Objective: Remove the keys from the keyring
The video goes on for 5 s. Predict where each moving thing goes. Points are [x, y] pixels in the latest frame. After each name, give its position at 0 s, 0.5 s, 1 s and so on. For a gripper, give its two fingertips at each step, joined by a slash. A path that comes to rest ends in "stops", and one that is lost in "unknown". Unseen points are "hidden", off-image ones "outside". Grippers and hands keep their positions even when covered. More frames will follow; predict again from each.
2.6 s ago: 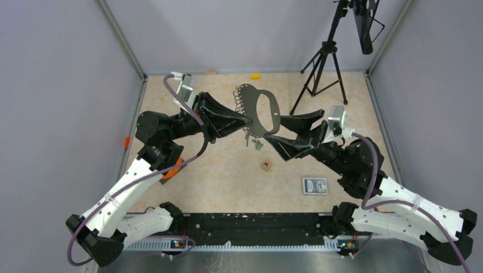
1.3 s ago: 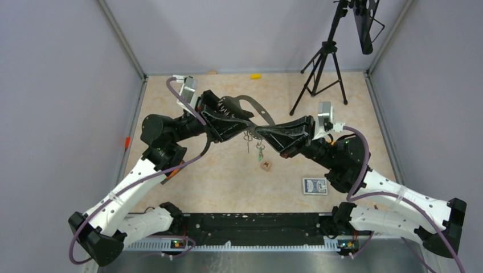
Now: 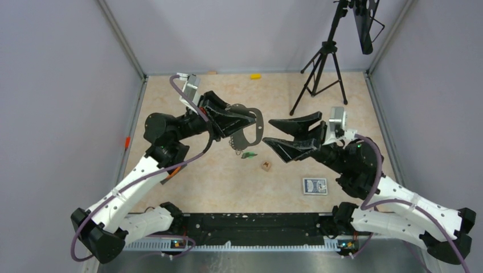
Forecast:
gray metal key holder plate with rings: [245, 127] [244, 127] [243, 126] [246, 122] [249, 118] [251, 114] [253, 109] [254, 105] [252, 105] stops
green key: [249, 155] [239, 158] [232, 158] [246, 156] [257, 152] [261, 148] [267, 145] [274, 142] [254, 142] stops
silver key: [241, 154] [234, 152] [231, 151] [240, 149] [248, 145] [251, 141] [255, 140] [258, 140] [245, 135] stops
robot's left gripper: [255, 115]/[255, 118] [255, 117]/[255, 120] [254, 113]/[254, 115] [253, 109]/[253, 114] [250, 107]/[249, 117] [251, 106]/[250, 126] [254, 109]/[251, 127] [257, 113]/[254, 127] stops
robot's right gripper: [263, 136]/[268, 122] [252, 138]/[257, 124] [243, 140]/[245, 131] [243, 135]/[243, 135] [262, 125]/[262, 125] [270, 119]/[270, 119] [271, 114]/[271, 114] [269, 113]/[269, 113] [266, 114]/[266, 114] [264, 115]/[264, 115] [263, 118]/[263, 118]

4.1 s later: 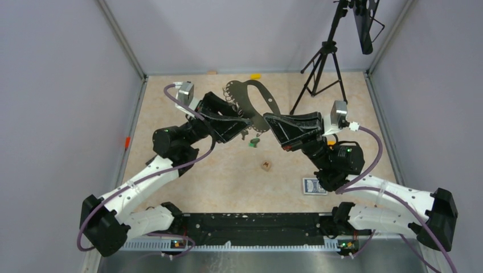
gray metal key holder plate with rings: [252, 106] [250, 108] [251, 108] [251, 109] [251, 107] [252, 115] [252, 117] [252, 117] stops
green key: [254, 142] [253, 143] [253, 142] [249, 143] [248, 140] [245, 148] [247, 152] [248, 152] stops
silver key: [244, 134] [240, 136] [242, 136] [240, 136] [239, 136] [241, 141] [245, 143] [245, 142] [244, 143] stops
robot's left gripper: [255, 110]/[252, 120] [257, 111]/[255, 119] [256, 113]/[256, 113] [256, 113]/[255, 113] [256, 110]/[255, 111] [256, 120]/[256, 121] [256, 122]/[256, 122] [256, 122]/[256, 122] [256, 122]/[256, 123] [256, 125]/[256, 125] [255, 126]/[255, 127]
robot's right gripper: [266, 114]/[266, 114] [263, 116]/[263, 116] [263, 118]/[263, 118] [270, 131]/[273, 118] [262, 147]/[266, 133] [254, 154]/[255, 141] [253, 160]/[253, 150] [252, 161]/[252, 152] [257, 158]/[258, 150] [264, 135]/[266, 131] [255, 142]/[257, 135]

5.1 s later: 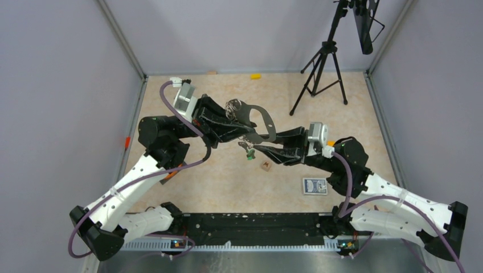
gray metal key holder plate with rings: [251, 121] [250, 121] [250, 121] [250, 120] [250, 120] [250, 120] [249, 120] [248, 121] [248, 125] [249, 128] [250, 130]
silver key: [244, 146] [242, 145] [242, 144] [243, 144] [244, 144] [244, 144] [244, 144] [243, 145] [242, 150] [242, 156] [243, 158]
robot's right gripper: [255, 144]/[256, 137] [250, 147]/[252, 140] [248, 148]/[249, 142] [248, 147]/[249, 144] [249, 146]/[249, 146] [250, 149]/[250, 147] [250, 148]/[250, 148] [252, 149]/[252, 149] [255, 149]/[255, 149] [255, 154]/[255, 154] [250, 156]/[250, 156]

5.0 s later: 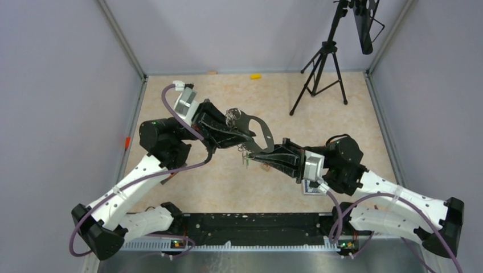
green key: [247, 161] [246, 163] [247, 165] [251, 165] [257, 164] [258, 164] [255, 163] [252, 162] [249, 160] stops
robot's right gripper: [250, 157]/[250, 157] [247, 157]/[247, 157] [249, 160]/[249, 160] [254, 160]/[254, 160] [259, 158]/[259, 158] [263, 156]/[263, 156] [264, 156]/[265, 147] [256, 159]/[256, 150] [254, 161]/[254, 151] [254, 162]/[254, 152] [253, 162]/[253, 148]

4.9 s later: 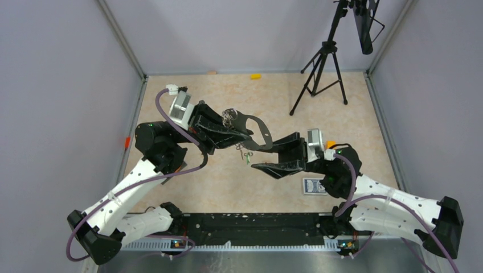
robot's right gripper: [253, 163]/[253, 149] [250, 162]/[250, 151] [250, 170]/[249, 158] [253, 171]/[252, 158] [253, 171]/[252, 159] [253, 171]/[252, 159] [255, 172]/[254, 160] [254, 160]/[255, 150] [249, 161]/[249, 151] [248, 162]/[248, 153] [249, 158]/[249, 157]

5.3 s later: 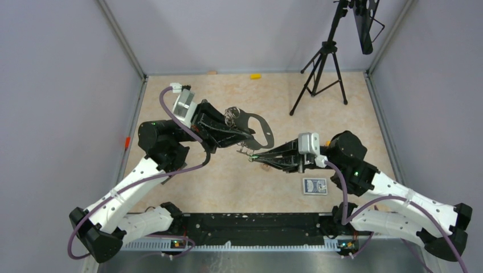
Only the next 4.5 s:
robot's right gripper: [253, 157]/[253, 157] [254, 158]/[254, 157] [256, 156]/[256, 155] [259, 155]/[259, 154] [259, 156]/[259, 155] [258, 158]/[258, 156] [257, 157]/[257, 153] [254, 158]/[254, 154] [253, 158]/[253, 154] [259, 155]/[260, 147]

